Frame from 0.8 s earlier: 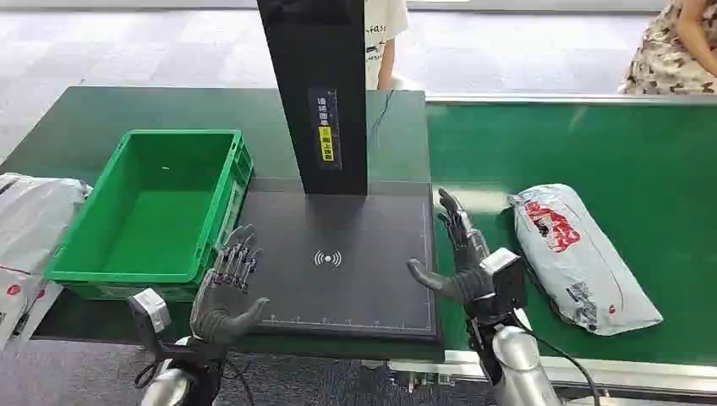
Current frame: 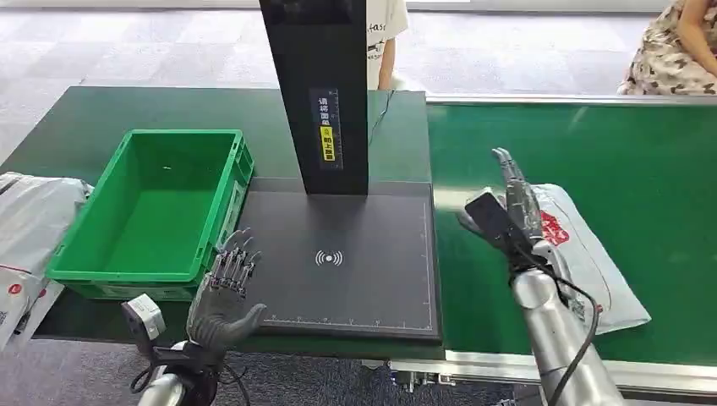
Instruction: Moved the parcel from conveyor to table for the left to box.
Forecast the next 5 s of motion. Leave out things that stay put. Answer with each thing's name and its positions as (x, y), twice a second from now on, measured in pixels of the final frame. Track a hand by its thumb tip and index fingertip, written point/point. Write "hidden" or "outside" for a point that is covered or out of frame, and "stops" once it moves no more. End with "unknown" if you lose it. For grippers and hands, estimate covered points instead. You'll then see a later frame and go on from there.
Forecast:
white plastic parcel with red print: (571, 261) (567, 261) (564, 259) (569, 224) (496, 188) (360, 233) (338, 268) (345, 265) (348, 266) (352, 267) (349, 253)
left robot hand: (262, 306)/(248, 231) (270, 294)/(258, 220) (276, 284)/(267, 212) (276, 283)/(262, 213) (266, 273)/(242, 205) (254, 257)/(224, 194) (260, 259)/(226, 196) (276, 266)/(243, 203) (294, 264)/(277, 221) (312, 263)/(310, 239) (295, 252)/(296, 236)
right robot hand: (460, 216)/(497, 150) (495, 240)/(532, 203) (525, 258)/(561, 246) (546, 238)/(572, 226) (500, 220)/(512, 199) (389, 259)/(377, 231) (371, 276)/(361, 227) (384, 257)/(397, 172) (415, 257)/(439, 170) (446, 257)/(480, 169) (468, 256)/(507, 169)

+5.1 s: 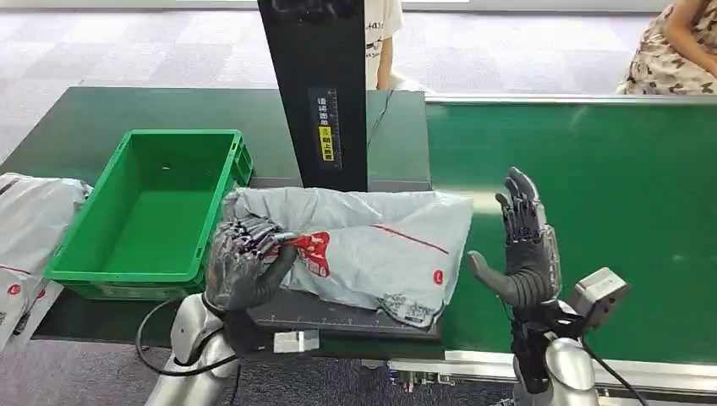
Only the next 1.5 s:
white plastic parcel with red print: (348, 249) (190, 188) (183, 207) (187, 204)
left robot hand: (290, 249)/(290, 234) (146, 204)/(125, 196) (157, 224)/(137, 215) (171, 220)/(90, 178)

